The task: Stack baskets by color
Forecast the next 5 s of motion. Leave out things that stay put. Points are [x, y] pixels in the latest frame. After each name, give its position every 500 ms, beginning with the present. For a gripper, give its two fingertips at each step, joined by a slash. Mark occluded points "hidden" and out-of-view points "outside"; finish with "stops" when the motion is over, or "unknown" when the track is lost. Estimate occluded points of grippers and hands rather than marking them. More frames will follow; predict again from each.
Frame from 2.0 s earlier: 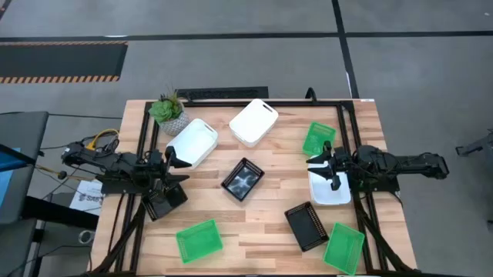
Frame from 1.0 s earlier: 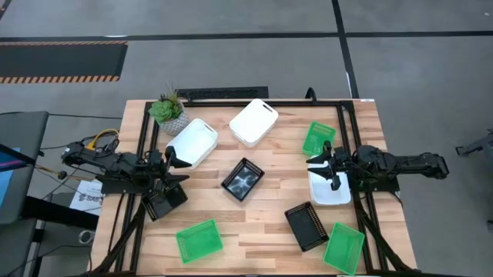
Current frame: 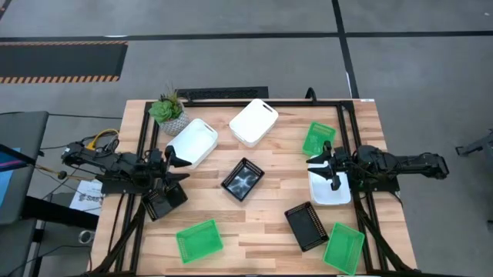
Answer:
robot's left gripper: [192, 165]/[190, 176] [192, 165]/[190, 176] [191, 160]/[190, 170] [186, 153]/[182, 161] [181, 137]/[183, 144] [188, 129]/[195, 136] [187, 123]/[194, 129] [197, 134]/[204, 141] [201, 144]/[207, 152] [200, 148]/[206, 156] [202, 157]/[203, 159]
robot's right gripper: [308, 170]/[306, 162] [309, 169]/[307, 161] [309, 167]/[307, 159] [310, 154]/[310, 147] [322, 138]/[322, 132] [313, 136]/[316, 132] [305, 140]/[308, 136] [301, 143]/[304, 139] stops

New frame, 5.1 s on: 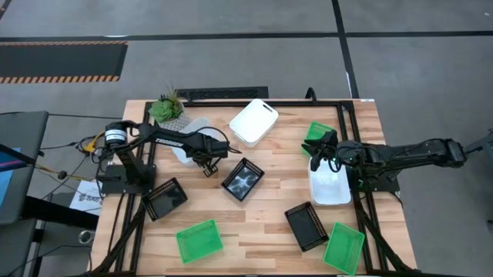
white plastic basket: [195, 141] [199, 135] [208, 119] [224, 107] [244, 108] [253, 111] [252, 114] [250, 116] [248, 118] stops
robot's left gripper: [201, 157]/[201, 158] [204, 153]/[204, 153] [214, 134]/[214, 134] [243, 120]/[243, 120] [259, 121]/[259, 121] [265, 128]/[265, 128] [259, 132]/[259, 132] [256, 134]/[256, 134] [254, 135]/[254, 135] [255, 137]/[255, 137] [252, 139]/[252, 139]

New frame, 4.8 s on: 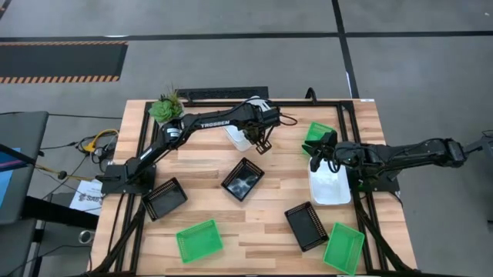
white plastic basket: [329, 180] [329, 180] [329, 180] [329, 180] [329, 180] [329, 180] [329, 180] [329, 180] [321, 178] [307, 175] [292, 171]
green mesh basket: [318, 140] [318, 140] [318, 140] [318, 140] [318, 140] [318, 140] [318, 140] [318, 140] [316, 137] [313, 134] [312, 132]
robot's left gripper: [255, 138]/[255, 138] [251, 139]/[251, 139] [253, 139]/[254, 140] [252, 136]/[256, 142] [254, 133]/[258, 140] [260, 126]/[264, 133] [249, 113]/[251, 122] [205, 110]/[207, 121] [204, 122]/[208, 132] [203, 111]/[207, 121] [210, 115]/[213, 125]
robot's right gripper: [300, 146]/[303, 142] [300, 146]/[303, 142] [300, 146]/[303, 142] [300, 146]/[303, 142] [300, 146]/[303, 142] [301, 146]/[304, 143] [300, 148]/[302, 145] [310, 158]/[312, 157] [312, 171]/[315, 170] [281, 165]/[283, 163] [267, 168]/[269, 166]

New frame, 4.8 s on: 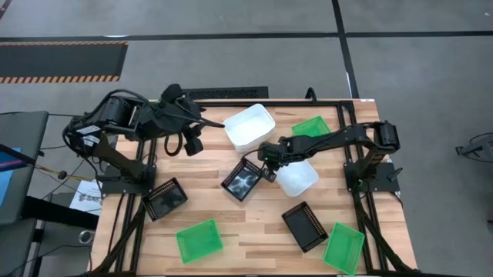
white plastic basket: [292, 171] [292, 170] [291, 170] [291, 169] [291, 170] [291, 170] [289, 166] [287, 155] [280, 143] [268, 134] [259, 129]
robot's left gripper: [206, 111]/[211, 121] [224, 123]/[226, 133] [259, 156]/[258, 166] [273, 177]/[267, 187] [284, 185]/[275, 194] [286, 184]/[277, 192] [281, 185]/[281, 185] [288, 173]/[288, 173] [287, 156]/[287, 156] [279, 143]/[279, 143] [268, 133]/[268, 133]
robot's right gripper: [266, 164]/[267, 162] [285, 178]/[287, 175] [302, 193]/[305, 191] [304, 199]/[306, 197] [307, 205]/[309, 203] [308, 208]/[310, 205] [308, 207]/[310, 205] [308, 208]/[310, 205] [308, 207]/[310, 205] [308, 207]/[310, 204] [306, 204]/[309, 201]

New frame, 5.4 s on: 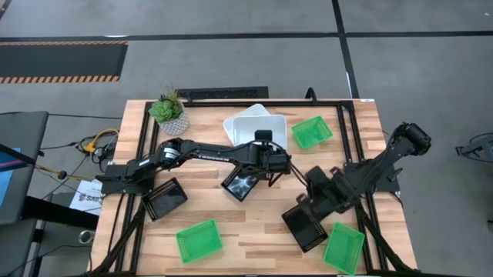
white plastic basket: [260, 133] [258, 138] [244, 109] [240, 105] [245, 114] [245, 116] [242, 114] [241, 114] [240, 115] [241, 118] [241, 120]
robot's left gripper: [269, 149]/[269, 149] [265, 154]/[265, 154] [258, 122]/[258, 122] [261, 121]/[261, 121] [265, 131]/[265, 131] [261, 131]/[261, 131] [257, 129]/[257, 129] [255, 129]/[255, 129] [255, 133]/[255, 133] stops
robot's right gripper: [306, 186]/[309, 184] [318, 158]/[321, 156] [322, 170]/[324, 168] [326, 190]/[329, 189] [325, 195]/[328, 193] stops

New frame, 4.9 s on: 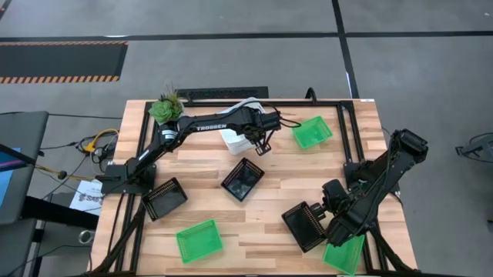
white plastic basket: [246, 129] [246, 129] [245, 129] [245, 129] [244, 129] [244, 129] [243, 129] [236, 119] stops
white plastic basket: [246, 132] [246, 132] [245, 132] [245, 132] [244, 132] [244, 132] [243, 132] [236, 122] stops
robot's left gripper: [256, 136]/[256, 136] [258, 137]/[258, 137] [258, 136]/[260, 140] [258, 134]/[261, 141] [262, 127]/[265, 134] [274, 134]/[276, 141] [267, 145]/[267, 145] [256, 131]/[256, 131] [263, 136]/[263, 136] [232, 100]/[232, 100] [186, 94]/[186, 94]
robot's right gripper: [325, 195]/[328, 193] [325, 195]/[328, 193] [325, 195]/[328, 193] [325, 195]/[327, 193] [323, 194]/[326, 193] [322, 195]/[325, 193] [322, 196]/[325, 194] [321, 195]/[324, 194] [311, 178]/[314, 177] [307, 141]/[310, 141] [312, 133]/[314, 132]

